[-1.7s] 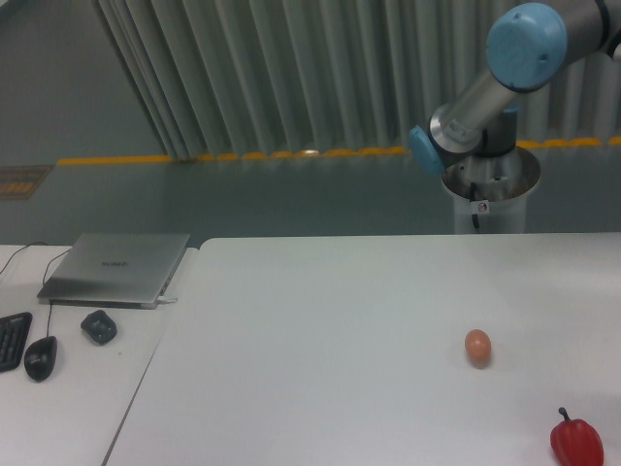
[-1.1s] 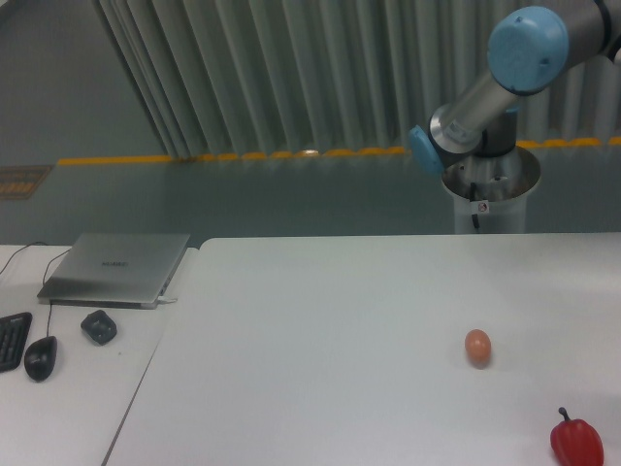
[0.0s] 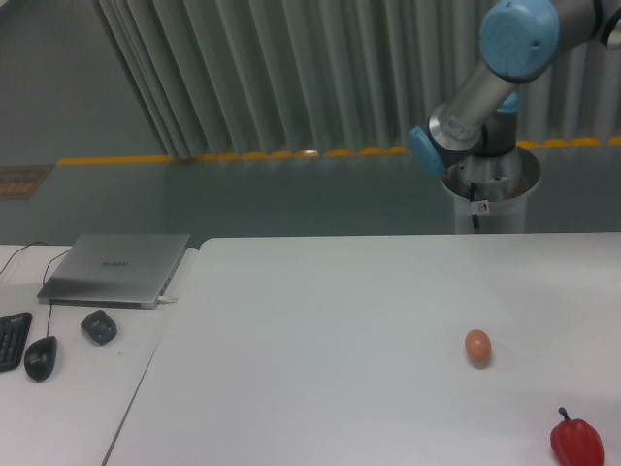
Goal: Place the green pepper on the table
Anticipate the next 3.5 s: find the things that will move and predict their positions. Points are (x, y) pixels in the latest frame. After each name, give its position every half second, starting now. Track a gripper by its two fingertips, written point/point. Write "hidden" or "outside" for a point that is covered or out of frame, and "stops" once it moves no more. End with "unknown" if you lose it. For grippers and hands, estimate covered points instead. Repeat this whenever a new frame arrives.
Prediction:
gripper: outside outside outside outside outside/(608, 291) outside/(592, 293) outside/(588, 299) outside/(608, 300)

